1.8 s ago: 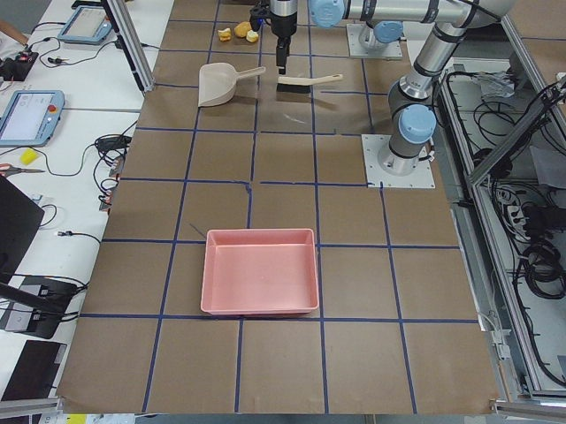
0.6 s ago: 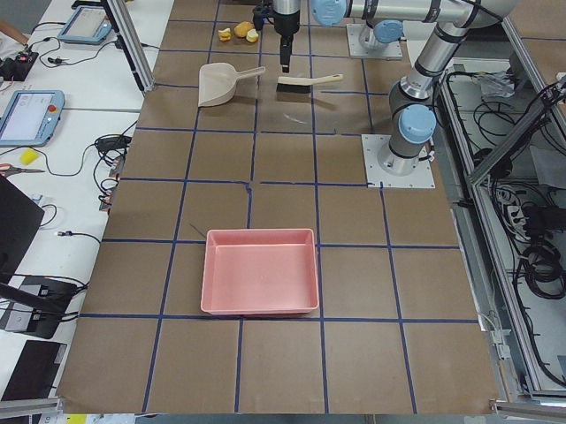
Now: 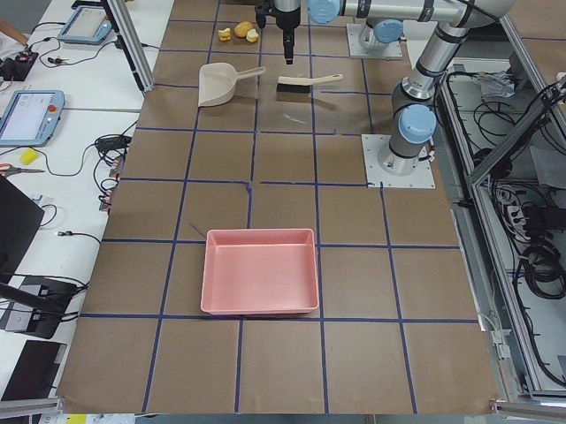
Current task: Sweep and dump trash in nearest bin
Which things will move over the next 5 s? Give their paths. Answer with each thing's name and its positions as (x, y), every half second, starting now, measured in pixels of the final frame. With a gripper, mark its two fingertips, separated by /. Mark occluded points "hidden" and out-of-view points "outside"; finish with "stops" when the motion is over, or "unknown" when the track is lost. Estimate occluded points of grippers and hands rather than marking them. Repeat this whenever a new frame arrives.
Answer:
robot's left gripper: (290, 65)/(290, 46) (297, 70)/(299, 53) (307, 72)/(307, 55) (317, 74)/(318, 58) (317, 78)/(318, 62) (319, 82)/(321, 66) (321, 85)/(322, 70) (325, 86)/(327, 71) (326, 87)/(327, 72) (325, 88)/(327, 73) (325, 86)/(326, 78)

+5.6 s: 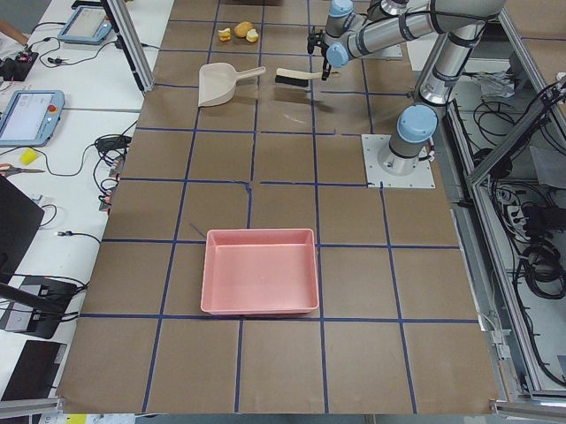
beige hand brush with black bristles: (302, 77) (301, 68) (300, 60) (294, 56) (282, 58) (262, 81) (252, 90) (247, 92) stops
robot's left gripper: (324, 81)/(324, 77) (324, 77)/(324, 73) (327, 65)/(328, 60) (316, 59)/(317, 54) (301, 69)/(301, 64) (286, 87)/(287, 82) (277, 95)/(277, 89) stops
robot's right gripper: outside outside outside outside (268, 19)/(267, 9) (257, 41)/(256, 31) (256, 71)/(254, 59) (255, 80)/(254, 67) (252, 80)/(251, 69) (252, 79)/(251, 74) (248, 74)/(248, 70)

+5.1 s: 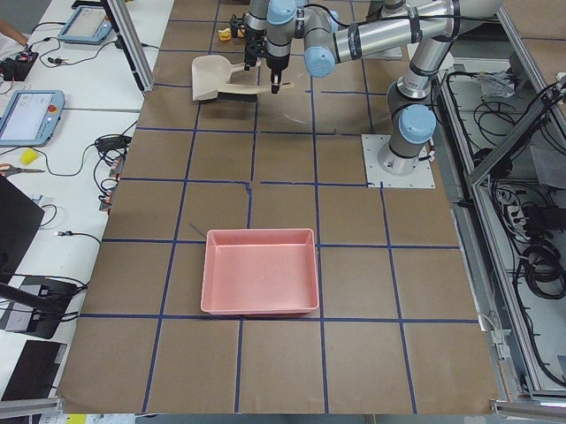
beige hand brush with black bristles: (247, 91) (245, 77) (243, 64) (242, 50) (242, 46) (242, 43) (241, 40) (241, 37) (242, 33) (245, 25) (249, 18)
beige dustpan: (215, 75) (218, 52) (221, 28) (223, 5) (228, 5) (230, 9) (231, 12) (231, 14) stops
small yellow scrap: (225, 34) (225, 34) (225, 34) (225, 34) (225, 34) (226, 33) (227, 32) hidden hidden hidden (232, 24)
robot's left gripper: (275, 94)/(275, 88) (275, 94)/(275, 89) (265, 74)/(266, 69) (263, 53)/(264, 48) (263, 51)/(264, 46) (257, 46)/(258, 42) (260, 44)/(261, 40) (256, 43)/(257, 39) (263, 40)/(264, 36) (265, 31)/(266, 28) (265, 21)/(266, 17)
robot's right gripper: (247, 72)/(246, 68) (245, 27)/(245, 22) outside outside outside outside outside outside outside outside outside

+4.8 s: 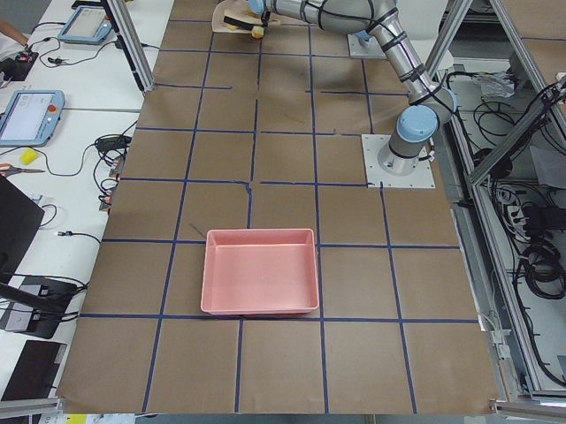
beige hand brush with black bristles: (247, 20) (251, 16) (256, 17) (262, 31) (265, 34) (265, 31) (265, 28) (263, 22) (260, 16) (255, 20) (256, 38)
beige dustpan: (233, 17) (234, 17) (236, 17) (241, 18) (243, 19) (243, 19) (244, 19) (244, 19) (245, 19) (243, 17) (240, 10)
small yellow scrap: (232, 25) (233, 23) (236, 22) (241, 22) (243, 22) (244, 22) (244, 21) (244, 23) (243, 24) (242, 21) (241, 18)
orange-brown potato-like lump: (245, 21) (247, 19) (250, 18) (255, 17) (257, 17) (258, 17) (258, 17) (257, 18) (257, 20) (256, 17) (255, 14)
robot's left gripper: (265, 26)/(266, 22) (266, 15)/(268, 11) (276, 23)/(277, 19) (282, 36)/(283, 32) (282, 40)/(281, 36) (283, 35)/(283, 31) (284, 27)/(284, 23) (282, 18)/(281, 13) (278, 13)/(277, 9) (278, 14)/(278, 10) (274, 40)/(275, 36)

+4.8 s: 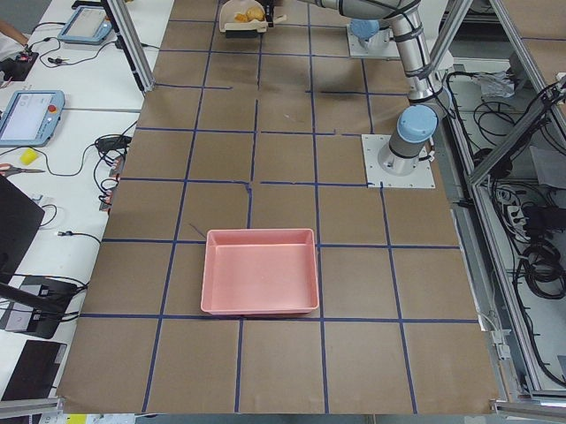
beige hand brush with black bristles: (250, 28) (264, 53) (276, 62) (286, 70) (297, 77) (302, 80) (305, 81) stops
beige dustpan: (241, 15) (239, 2) hidden hidden hidden hidden hidden hidden hidden hidden hidden
robot's left gripper: (271, 28)/(271, 24) (286, 52)/(286, 47) (309, 64)/(309, 60) (316, 75)/(315, 70) (322, 77)/(322, 73) (325, 82)/(325, 77) (329, 82)/(328, 78) stops

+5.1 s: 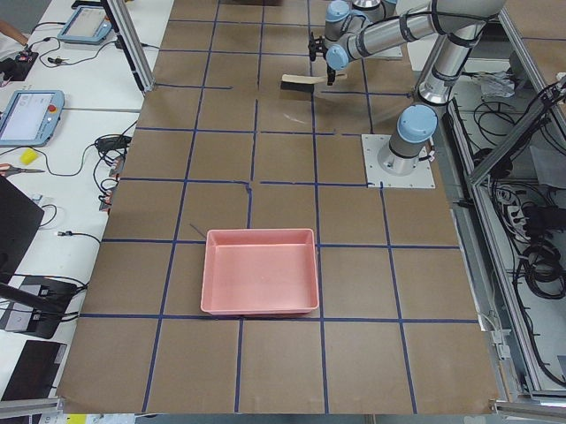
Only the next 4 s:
beige dustpan: hidden hidden (232, 6) (228, 33) (225, 61) (225, 73) (226, 76) stops
robot's left gripper: (329, 86)/(329, 73) (322, 78)/(322, 62) (303, 71)/(306, 55) (282, 74)/(286, 58) (270, 77)/(273, 61) stops
robot's right gripper: outside outside outside (258, 20)/(256, 16) (255, 53)/(254, 49) (255, 65)/(254, 61) (254, 68)/(254, 64) stops

